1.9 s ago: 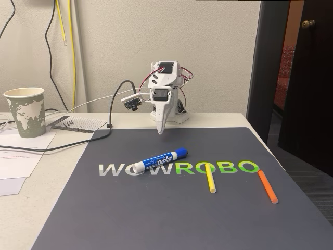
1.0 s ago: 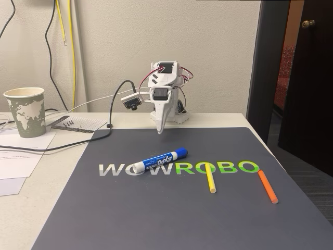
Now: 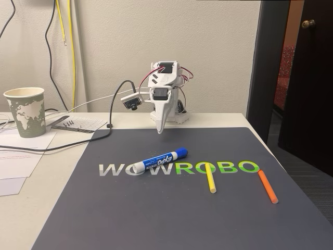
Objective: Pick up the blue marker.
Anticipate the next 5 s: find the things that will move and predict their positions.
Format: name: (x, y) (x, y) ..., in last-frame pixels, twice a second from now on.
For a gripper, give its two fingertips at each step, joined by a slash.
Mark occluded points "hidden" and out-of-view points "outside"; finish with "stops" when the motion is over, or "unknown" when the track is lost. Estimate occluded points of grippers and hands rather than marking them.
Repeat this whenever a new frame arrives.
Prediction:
gripper: (159, 133)/(159, 133) (159, 133)/(159, 133) (158, 131)/(158, 130) (149, 106)/(148, 106) (152, 101)/(152, 100) (164, 126)/(165, 126) (166, 138)/(176, 138) (166, 137)/(187, 139) (167, 131)/(186, 134) (167, 133)/(187, 137) (167, 125)/(187, 128)

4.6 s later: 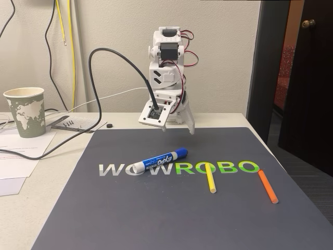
blue Expo marker: (160, 161) (160, 161) (160, 161) (160, 161) (160, 161) (160, 161) (160, 161) (160, 161) (161, 162) (166, 166) (167, 169)
gripper: (167, 132)/(187, 136) (167, 125)/(188, 127) (167, 117)/(192, 122) (167, 118)/(193, 123) (167, 129)/(191, 133) (167, 141)/(191, 145) (165, 148)/(188, 152) (163, 153)/(186, 159) (163, 158)/(187, 163) (162, 162)/(184, 167) (161, 165)/(179, 169)

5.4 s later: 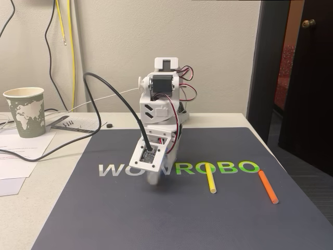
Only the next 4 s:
blue Expo marker: (160, 164) hidden hidden (160, 131) (164, 103) (169, 74) (171, 61) (171, 59) (171, 58)
gripper: (161, 164)/(165, 165) (161, 163)/(162, 163) (161, 163)/(162, 163) (164, 147)/(165, 147) (164, 121)/(165, 121) (167, 97)/(168, 97) (170, 81)/(170, 80) (170, 80)/(170, 79) (166, 71)/(167, 70)

